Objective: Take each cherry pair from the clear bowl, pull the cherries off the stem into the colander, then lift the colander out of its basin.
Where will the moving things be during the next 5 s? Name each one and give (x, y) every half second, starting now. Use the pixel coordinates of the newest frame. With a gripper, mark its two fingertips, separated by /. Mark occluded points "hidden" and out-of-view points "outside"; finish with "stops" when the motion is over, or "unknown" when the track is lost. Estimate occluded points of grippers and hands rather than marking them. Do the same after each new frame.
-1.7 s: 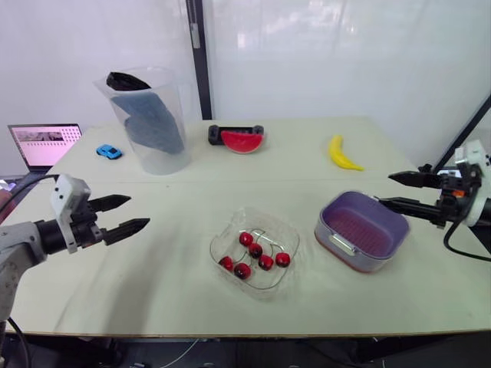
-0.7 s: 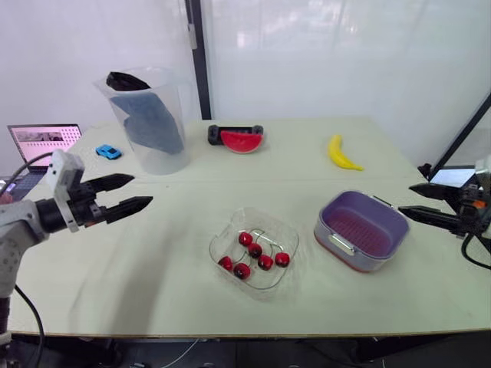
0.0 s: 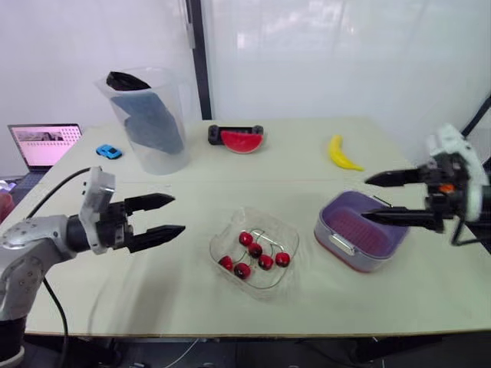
red cherry: (245, 239) (244, 239) (243, 238) (242, 237) (238, 233) (233, 229) (226, 205) (210, 191) (206, 193) (209, 198) (213, 199)
red cherry: (255, 250) (254, 249) (253, 249) (251, 248) (249, 242) (247, 236) (242, 212) (229, 193) (225, 191) (228, 194) (232, 194)
green forked cherry stem: (258, 235) hidden hidden hidden hidden hidden (236, 192) (217, 175) (213, 177) (215, 183) (217, 185)
left gripper: (176, 199)/(186, 227) (171, 201)/(181, 231) (166, 203)/(176, 235) (162, 205)/(172, 239) (164, 199)/(174, 231) (165, 193)/(176, 223) (165, 174)/(180, 199) (192, 160)/(205, 180) (213, 162)/(222, 176) (219, 169)/(224, 178) (222, 172)/(226, 178)
right gripper: (364, 182)/(361, 215) (324, 201)/(321, 231) (285, 221)/(282, 247) (248, 239)/(245, 261) (247, 234)/(245, 252) (246, 229)/(244, 243) (244, 207)/(242, 216) (230, 187)/(231, 198) (225, 185)/(229, 196) (226, 188)/(232, 199) (240, 183)/(241, 199)

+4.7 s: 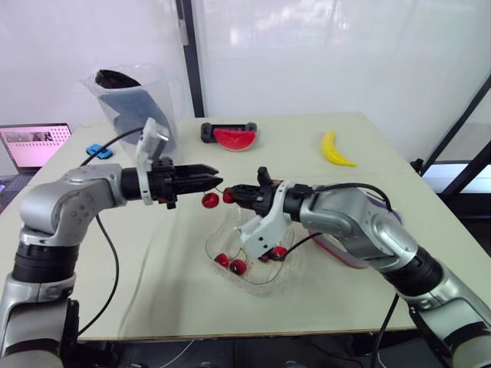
red cherry: (210, 200) (215, 198) (219, 197) (223, 195) (232, 202) (232, 202) (231, 202) (231, 202) (233, 203) (233, 203) (241, 197)
red cherry: (229, 195) (234, 194) (239, 192) (243, 190) (252, 197) (252, 198) (257, 197) (283, 203) (357, 200) (351, 226) (354, 229)
green forked cherry stem: (215, 186) (218, 185) (222, 184) (226, 183) (232, 189) (232, 190) (233, 190) (235, 190) (237, 191) (237, 191) (245, 185)
left gripper: (219, 172)/(223, 179) (224, 172)/(227, 178) (228, 172)/(230, 176) (232, 172)/(234, 175) (241, 179)/(242, 181) (242, 179)/(243, 182) (240, 179)/(242, 182) (240, 179)/(242, 182) (242, 180)/(243, 184) (242, 180)/(243, 183) (250, 174)/(251, 177)
right gripper: (227, 189)/(233, 200) (246, 180)/(245, 199) (264, 171)/(257, 197) (283, 163)/(269, 195) (250, 177)/(238, 210) (245, 189)/(239, 211) (251, 191)/(246, 206) (277, 198)/(272, 212) (358, 188)/(350, 205) (344, 195)/(334, 222) (268, 188)/(260, 215)

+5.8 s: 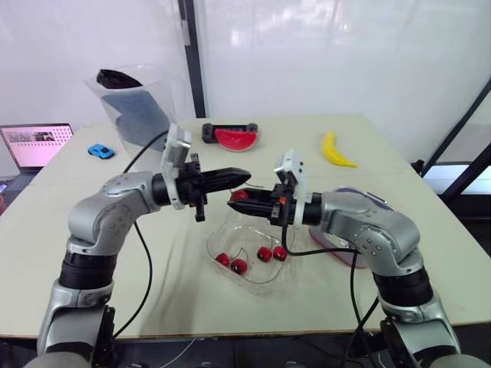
red cherry: (239, 198) (247, 203) (277, 203) (329, 208) (362, 220) (364, 219) stops
green forked cherry stem: (245, 185) (248, 189) (252, 186) (248, 190) (239, 196) (224, 198) (159, 238) (134, 266) (134, 268) stops
left gripper: (250, 173)/(251, 176) (252, 178)/(253, 181) (254, 173)/(255, 176) (251, 177)/(252, 180) (241, 183)/(241, 186) (226, 187)/(226, 189) (164, 226)/(164, 229) (136, 256)/(139, 258) (131, 234)/(140, 240) (142, 195)/(155, 211) (202, 183)/(208, 214)
right gripper: (234, 192)/(227, 202) (242, 197)/(236, 208) (272, 198)/(266, 209) (325, 201)/(319, 214) (354, 194)/(350, 214) (346, 160)/(347, 189) (354, 181)/(364, 212) (347, 187)/(358, 221) (338, 182)/(350, 218) (333, 179)/(343, 214) (323, 187)/(327, 223)

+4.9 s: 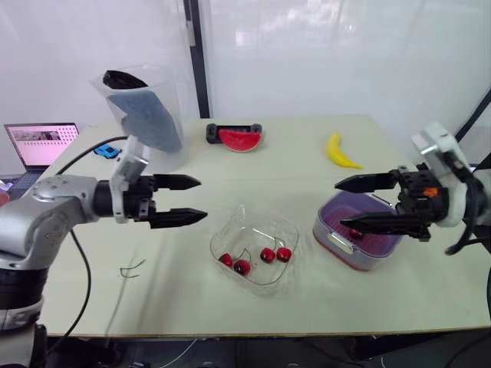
red cherry: (226, 261) (226, 261) (226, 261) (221, 261) (221, 260) (222, 254) (221, 236) (218, 210) (214, 184) (218, 183) (221, 186)
red cherry: (242, 267) (242, 267) (242, 267) (237, 267) (237, 266) (238, 257) (238, 234) (234, 207) (231, 179) (234, 179) (239, 182)
green forked cherry stem: (243, 255) (243, 255) (243, 255) (239, 255) hidden hidden (235, 223) (232, 194) (229, 166) (231, 166) (235, 169)
left gripper: (202, 183)/(208, 214) (202, 180)/(207, 213) (198, 191)/(205, 224) (187, 190)/(196, 221) (181, 190)/(190, 220) (181, 184)/(191, 214) (191, 174)/(202, 198) (213, 163)/(220, 177) (234, 152)/(239, 156) (236, 153)/(239, 155) (242, 156)/(243, 158)
right gripper: (334, 186)/(339, 222) (281, 191)/(280, 230) (259, 238)/(257, 261) (244, 247)/(243, 268) (235, 255)/(236, 271) (236, 251)/(237, 262) (237, 229)/(239, 238) (232, 202)/(236, 211) (228, 174)/(232, 184) (224, 173)/(236, 192) (268, 138)/(262, 189)

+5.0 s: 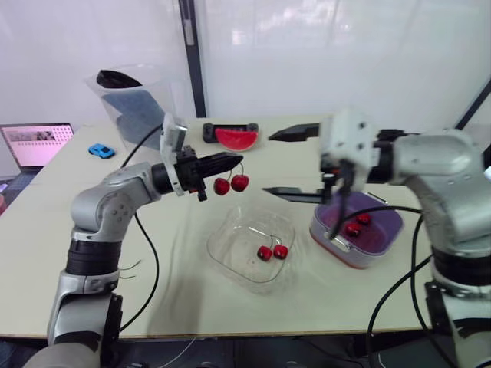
red cherry: (221, 186) (225, 190) (228, 194) (232, 198) (236, 202) (235, 200) (233, 199) (234, 201) (241, 201) (249, 201) (252, 201)
red cherry: (239, 182) (244, 187) (249, 192) (253, 196) (262, 205) (306, 197) (335, 197) (338, 210) hidden hidden hidden
green forked cherry stem: (235, 169) (239, 172) (243, 175) (248, 178) (250, 182) (247, 183) (246, 183) (247, 185) (255, 185) (264, 185) (266, 184)
left gripper: (242, 156)/(243, 158) (246, 158)/(247, 161) (250, 161)/(251, 164) (254, 164)/(255, 167) (259, 168)/(260, 170) (257, 166)/(258, 169) (255, 165)/(256, 168) (257, 167)/(258, 170) (265, 167)/(267, 170) (275, 166)/(277, 169) (277, 165)/(279, 168)
right gripper: (268, 138)/(262, 189) (258, 154)/(253, 191) (248, 171)/(244, 192) (239, 187)/(235, 194) (246, 198)/(243, 205) (291, 192)/(287, 199) (331, 186)/(324, 200) (353, 190)/(341, 214) (308, 192)/(299, 212) (247, 194)/(242, 207) (235, 199)/(232, 209)

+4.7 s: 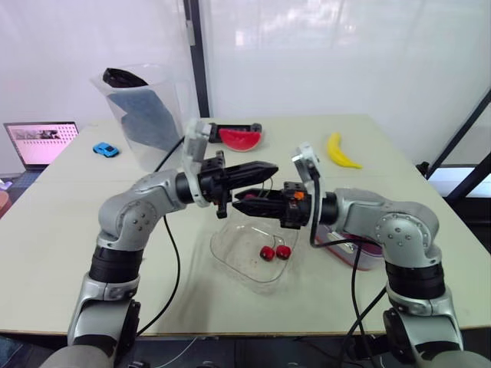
red cherry: (250, 201) (253, 201) (252, 199) (254, 217) (273, 225) (344, 200) (348, 226) (333, 226) stops
green forked cherry stem: (265, 185) (266, 184) (265, 184) (267, 185) (264, 187) (243, 193) (221, 201) (184, 213) (138, 263) (122, 278) (122, 260)
left gripper: (277, 166)/(278, 169) (278, 165)/(279, 168) (278, 166)/(279, 169) (280, 165)/(281, 168) (277, 166)/(279, 169) (256, 174)/(257, 177) (233, 184)/(235, 186) (197, 197)/(198, 199) (151, 245)/(152, 247) (133, 260)/(135, 262) (133, 242)/(135, 244)
right gripper: (235, 195)/(232, 205) (235, 201)/(232, 211) (239, 195)/(235, 203) (242, 215)/(239, 223) (263, 223)/(259, 231) (334, 196)/(331, 206) (344, 211)/(343, 231) (310, 172)/(320, 205) (280, 174)/(296, 213) (274, 174)/(286, 210) (280, 176)/(294, 212)

